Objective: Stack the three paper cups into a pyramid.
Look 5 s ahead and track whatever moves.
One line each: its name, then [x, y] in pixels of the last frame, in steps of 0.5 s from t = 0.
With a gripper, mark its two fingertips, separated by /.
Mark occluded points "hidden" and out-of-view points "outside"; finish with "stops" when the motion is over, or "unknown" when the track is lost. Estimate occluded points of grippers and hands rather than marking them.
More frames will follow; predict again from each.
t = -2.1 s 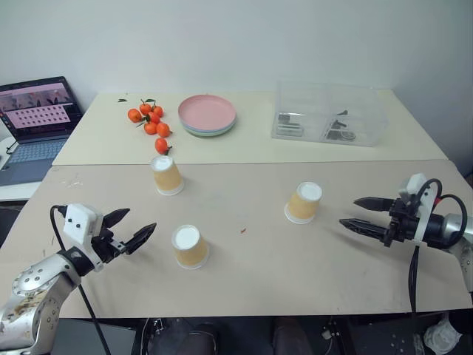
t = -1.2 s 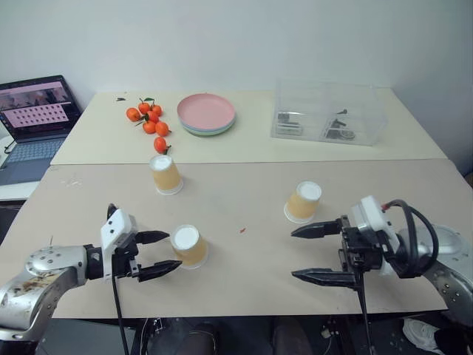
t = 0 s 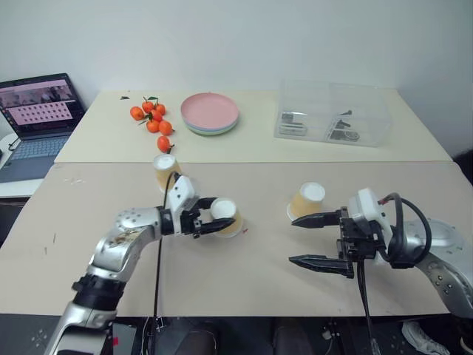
tan paper cup: [226, 217] [246, 212] [246, 212] [246, 219] stops
tan paper cup: [169, 175] [169, 175] [169, 175] [169, 175] [169, 175] [169, 175] [169, 175] [178, 180] [203, 195] [212, 212] [213, 212]
left gripper: [218, 198]/[235, 220] [238, 187]/[255, 210] [234, 176]/[251, 199] [204, 157]/[226, 177] [145, 166]/[175, 174] [140, 167]/[169, 172] [147, 162]/[174, 167] [166, 165]/[189, 173] [191, 177]/[214, 192] [205, 194]/[223, 212] [193, 193]/[213, 213]
right gripper: [291, 223]/[288, 259] [295, 220]/[290, 253] [298, 212]/[290, 245] [296, 204]/[288, 237] [281, 187]/[274, 222] [273, 178]/[266, 216] [274, 181]/[267, 218] [276, 182]/[269, 219] [279, 183]/[272, 221] [280, 186]/[272, 223] [301, 180]/[288, 213]

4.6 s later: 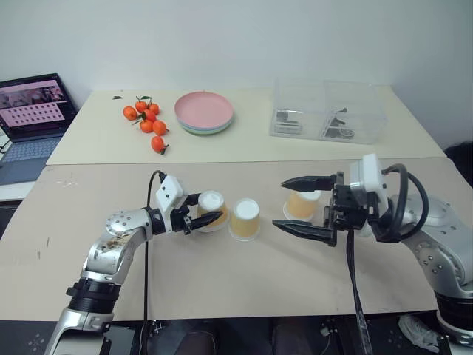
tan paper cup: [302, 202] [303, 202] [304, 203] [304, 202] [300, 201] [298, 201] [281, 183] [250, 142] [229, 172] [219, 191] [223, 191]
left gripper: [205, 194]/[223, 212] [190, 193]/[210, 213] [175, 191]/[197, 213] [181, 205]/[203, 231] [199, 209]/[218, 239] [209, 207]/[225, 239] [194, 202]/[213, 229] [158, 197]/[183, 213] [163, 197]/[188, 214] [168, 195]/[192, 214] [169, 195]/[193, 214]
right gripper: [281, 185]/[272, 222] [306, 179]/[293, 210] [330, 173]/[313, 199] [339, 188]/[321, 211] [323, 186]/[306, 208] [314, 182]/[299, 202] [296, 162]/[284, 182] [269, 114]/[258, 139] [242, 141]/[236, 168] [227, 161]/[223, 188] [228, 163]/[225, 190]

